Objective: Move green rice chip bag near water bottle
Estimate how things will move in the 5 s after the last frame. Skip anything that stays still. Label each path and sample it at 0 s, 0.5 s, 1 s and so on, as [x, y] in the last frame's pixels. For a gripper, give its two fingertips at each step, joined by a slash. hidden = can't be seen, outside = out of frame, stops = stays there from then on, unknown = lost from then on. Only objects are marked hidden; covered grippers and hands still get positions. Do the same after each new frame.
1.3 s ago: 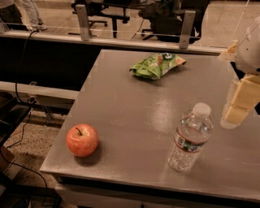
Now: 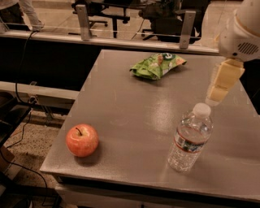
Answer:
green rice chip bag: [158, 66] [158, 66] [158, 66] [158, 66] [158, 66] [158, 66] [158, 66] [158, 66] [159, 68] [165, 68] [171, 69]
robot gripper: [211, 102]/[216, 40] [207, 94]/[202, 38] [198, 86]/[185, 37] [189, 81]/[173, 36] [177, 77]/[158, 35] [169, 77]/[147, 38] [167, 78]/[144, 43] [164, 75]/[149, 54] [162, 70]/[154, 61] [168, 68]/[160, 60] [174, 70]/[167, 61]

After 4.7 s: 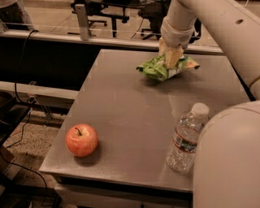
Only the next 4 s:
green rice chip bag: [167, 67] [173, 70] [178, 78] [177, 89] [175, 99] [174, 107] [174, 113] [171, 118] [171, 118]
robot gripper: [169, 68]/[162, 59] [176, 71]/[169, 61] [181, 78]/[174, 68] [181, 89]/[174, 77] [180, 99]/[172, 86] [179, 107]/[171, 94] [178, 110]/[171, 98] [184, 125]/[168, 93] [198, 137]/[168, 78]

